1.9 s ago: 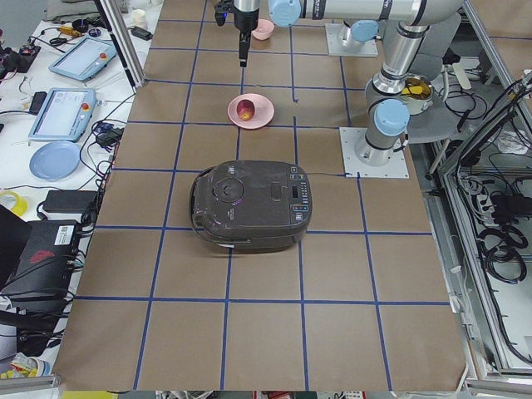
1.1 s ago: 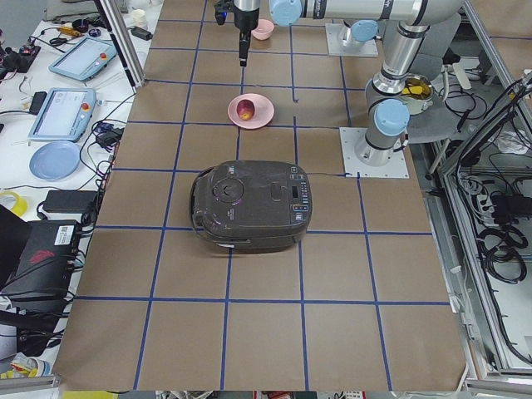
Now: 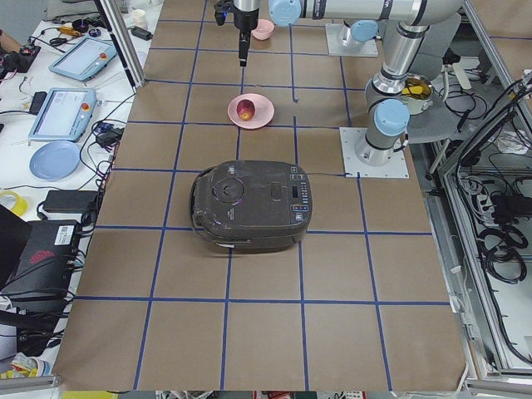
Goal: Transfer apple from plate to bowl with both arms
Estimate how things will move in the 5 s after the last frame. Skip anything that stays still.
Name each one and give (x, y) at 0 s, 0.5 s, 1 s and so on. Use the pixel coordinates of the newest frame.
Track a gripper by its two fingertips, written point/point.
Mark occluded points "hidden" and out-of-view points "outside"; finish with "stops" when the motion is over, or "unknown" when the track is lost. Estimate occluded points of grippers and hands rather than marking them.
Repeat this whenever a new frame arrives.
robot's right gripper: outside outside outside outside outside outside outside outside (244, 2)/outside (250, 17)/(248, 8) (261, 31)/(259, 23)

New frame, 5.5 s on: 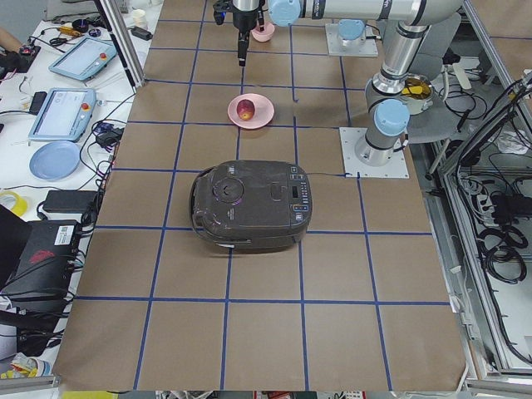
red apple: (245, 109) (245, 109) (245, 109) (245, 109) (245, 109) (245, 109) (245, 109) (245, 109) (245, 108) (245, 108) (246, 89)
small pink bowl: (263, 32) (259, 32) (259, 42) (259, 53) (260, 58) stops
robot's left gripper: (242, 67)/(244, 52) (242, 67)/(244, 52) (242, 68)/(244, 53) (243, 69)/(245, 54) (243, 69)/(245, 54) (244, 72)/(246, 56) (242, 89)/(243, 73) (243, 106)/(245, 90) (243, 115)/(244, 99) (243, 116)/(243, 104) (241, 109)/(241, 97)
robot's right gripper: (264, 33)/(263, 30) (260, 31)/(260, 31) (258, 42)/(258, 41) (260, 54)/(260, 54) (262, 58)/(262, 56) (256, 47)/(256, 41) (247, 8)/outside outside outside outside outside

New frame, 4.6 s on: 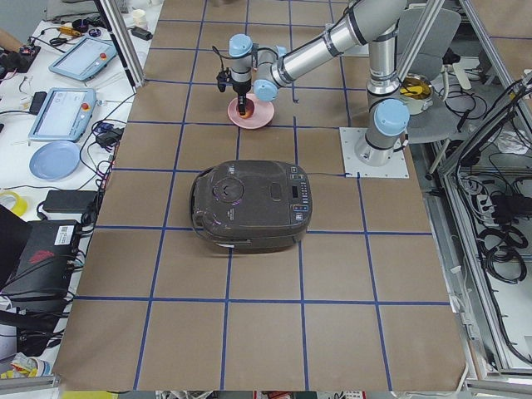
red apple: (245, 108) (246, 86) (247, 64) (249, 53) (253, 53) (258, 52) (260, 56) stops
robot's left gripper: (243, 116)/(243, 104) (240, 106)/(241, 95) (240, 72)/(239, 60) (250, 58)/(248, 46) (254, 60)/(251, 48) (256, 60)/(255, 49) (257, 63)/(256, 53) (257, 63)/(255, 50) (249, 59)/(248, 44) (236, 63)/(237, 47) (242, 61)/(243, 44)

